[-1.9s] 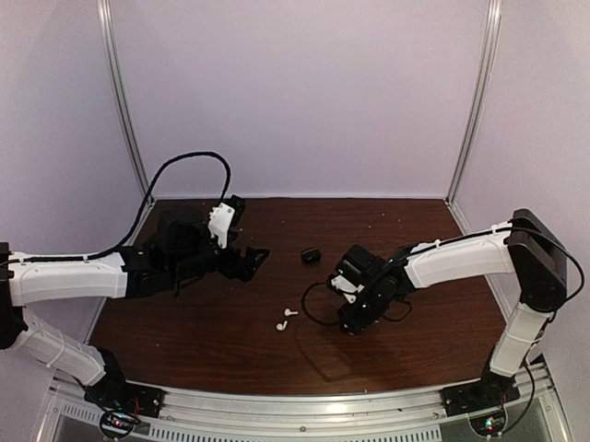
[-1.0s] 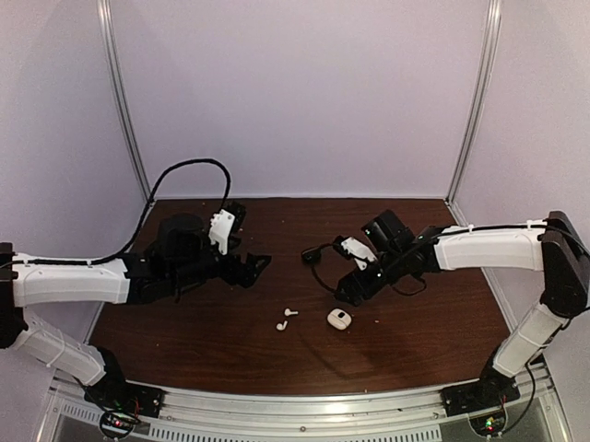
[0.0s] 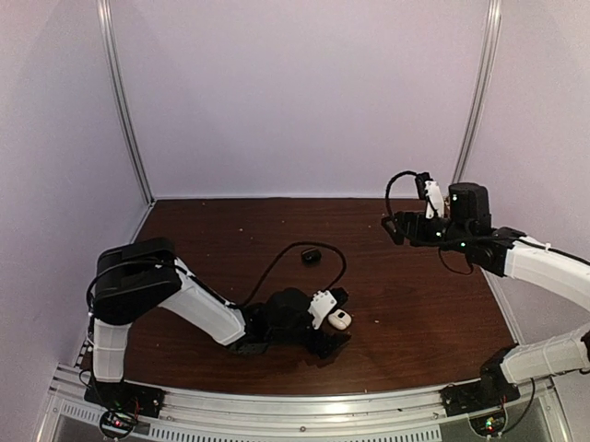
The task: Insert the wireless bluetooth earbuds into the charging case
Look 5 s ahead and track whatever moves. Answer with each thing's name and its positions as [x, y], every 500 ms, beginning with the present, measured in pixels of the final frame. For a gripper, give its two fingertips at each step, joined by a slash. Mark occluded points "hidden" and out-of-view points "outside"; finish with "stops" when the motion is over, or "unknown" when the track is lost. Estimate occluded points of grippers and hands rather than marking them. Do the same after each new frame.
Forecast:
white charging case: [339, 320] [337, 322] [333, 321] [323, 314] [317, 312] [318, 313] [319, 315] [319, 290] [323, 247] [323, 238] [323, 241]
robot's left gripper: [330, 312]/[349, 337] [338, 311]/[354, 330] [329, 319]/[338, 337] [327, 292]/[327, 320] [324, 297]/[320, 327] [327, 302]/[321, 332] [328, 300]/[322, 331] [291, 246]/[307, 298] [291, 230]/[319, 274] [307, 232]/[327, 261] [311, 228]/[330, 253]
robot's right gripper: [383, 221]/[411, 221] [391, 209]/[420, 209] [384, 217]/[410, 214] [363, 258]/[370, 254] [340, 304]/[339, 297] [321, 316]/[318, 311] [318, 316]/[317, 314] [321, 279]/[320, 278] [327, 231]/[328, 231] [322, 238]/[324, 237] [320, 241]/[322, 241]

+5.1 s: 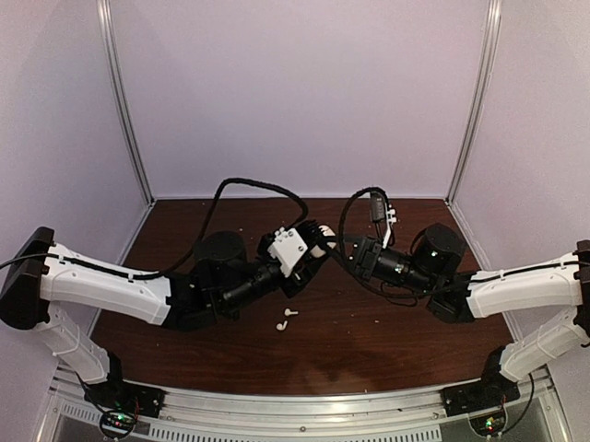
white charging case: [323, 240] [316, 256] [315, 260] [314, 264] [317, 265] [319, 268] [319, 270] [319, 269] [320, 269] [330, 262] [343, 256]
robot's left gripper: [313, 231]/[329, 251] [309, 245]/[320, 268] [309, 257]/[316, 281] [307, 252]/[317, 288] [289, 236]/[301, 271] [300, 239]/[308, 266] [308, 245]/[313, 272] [309, 246]/[313, 270] [302, 232]/[308, 255] [266, 225]/[280, 243] [260, 305]/[270, 321]
robot's right gripper: [320, 241]/[322, 240] [314, 260]/[318, 258] [313, 275]/[313, 271] [314, 273]/[315, 271] [322, 272]/[323, 266] [321, 279]/[321, 271] [320, 282]/[320, 274] [319, 281]/[320, 272] [320, 288]/[320, 279] [333, 276]/[334, 268] [344, 269]/[346, 262]

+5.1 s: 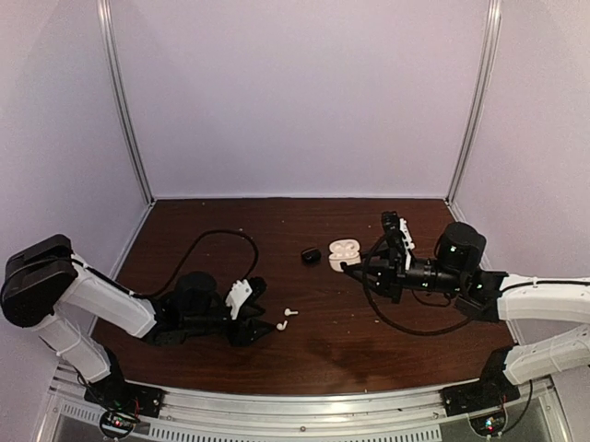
white earbud: [281, 326] [281, 326] [282, 325] [274, 318] [271, 313] [271, 313] [271, 313] [271, 314] [272, 311] [272, 291] [271, 241]
robot's left gripper: [265, 311]/[274, 327] [276, 308]/[286, 324] [280, 318]/[289, 337] [262, 303]/[273, 319] [254, 301]/[266, 312] [266, 295]/[277, 303] [267, 304]/[276, 311] [269, 309]/[276, 314] [271, 307]/[275, 311] [272, 277]/[276, 281] [268, 236]/[272, 242]

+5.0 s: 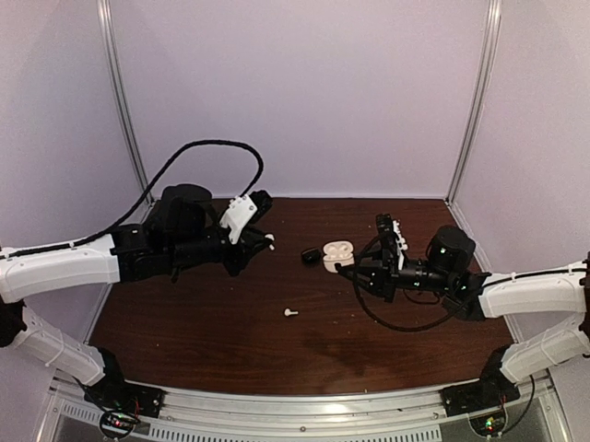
white charging case: [338, 257] [325, 268] [320, 272] [318, 273] [317, 275] [316, 277] [317, 278] [320, 270] [320, 267] stops
white earbud: [270, 240] [288, 249] [296, 256] [304, 268] [308, 271] [311, 274] [312, 277] [313, 272] [313, 266] stops
robot's left gripper: [266, 237]/[271, 242] [284, 245]/[288, 253] [293, 250]/[296, 259] [303, 264]/[305, 272] [303, 264]/[305, 272] [306, 266]/[307, 276] [307, 270]/[309, 280] [297, 272]/[300, 289] [289, 263]/[293, 281] [293, 245]/[307, 272] [298, 238]/[314, 261]
robot's right gripper: [340, 269]/[341, 263] [325, 284]/[325, 276] [322, 285]/[322, 276] [319, 287]/[319, 278] [318, 289]/[318, 281] [318, 290]/[318, 282] [319, 291]/[319, 283] [322, 285]/[322, 275] [321, 281]/[324, 271] stops

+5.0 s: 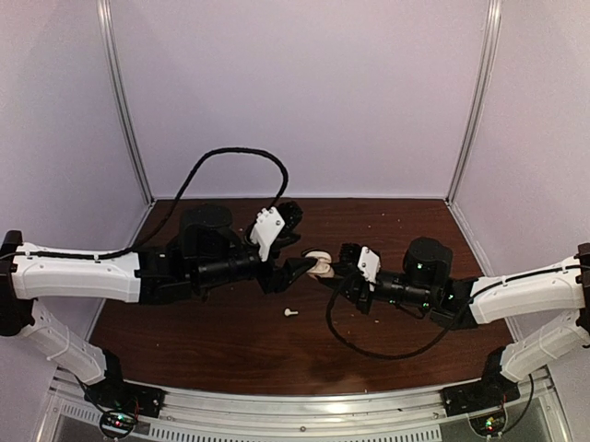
white charging case: [319, 265] [320, 262] [331, 257] [345, 252] [350, 253] [352, 252] [352, 254] [352, 254] [350, 256] [336, 265] [325, 271]
white earbud: [313, 265] [314, 263] [325, 258] [338, 252] [344, 253] [345, 253] [346, 254] [346, 255] [343, 257] [329, 267] [319, 273]
white earbud: [290, 312] [290, 312] [290, 312] [290, 312] [290, 312] [290, 312] [290, 312] [289, 303] [287, 281] [296, 260] [310, 265]
robot's left gripper: [299, 238]/[315, 261] [301, 236]/[316, 256] [290, 232]/[304, 253] [269, 282]/[278, 297] [278, 314]/[281, 328] [277, 313]/[280, 326] [287, 306]/[290, 317] [288, 308]/[289, 315] [285, 277]/[287, 283] [292, 253]/[294, 260] [306, 266]/[308, 274]
robot's right gripper: [320, 279]/[323, 270] [319, 277]/[323, 268] [323, 275]/[326, 265] [344, 265]/[347, 258] [350, 265]/[353, 258] [351, 266]/[354, 258] [352, 267]/[355, 259] [352, 266]/[355, 259] [349, 270]/[352, 261] [335, 283]/[338, 274] [325, 286]/[328, 277]

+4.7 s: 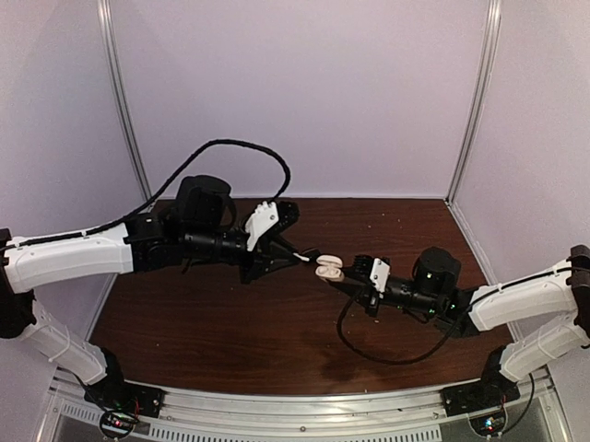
white earbud: [301, 257] [315, 269] [321, 271] [322, 271] [324, 273] [324, 274] [325, 272] [329, 273] [333, 274] [333, 274] hidden
robot's left gripper: [297, 254]/[299, 261] [311, 266]/[313, 273] [315, 270]/[317, 277] [316, 268]/[318, 275] [321, 272]/[323, 279] [323, 272]/[327, 287] [311, 250]/[319, 279] [279, 225]/[297, 272] [300, 249]/[306, 295] [319, 266]/[318, 307] [310, 256]/[315, 301]
robot's right gripper: [330, 282]/[333, 272] [323, 287]/[327, 277] [322, 286]/[325, 276] [322, 286]/[326, 276] [323, 287]/[326, 278] [322, 287]/[325, 277] [321, 282]/[325, 273] [327, 279]/[330, 269] [329, 288]/[329, 279] [329, 288]/[328, 278] [331, 270]/[331, 263]

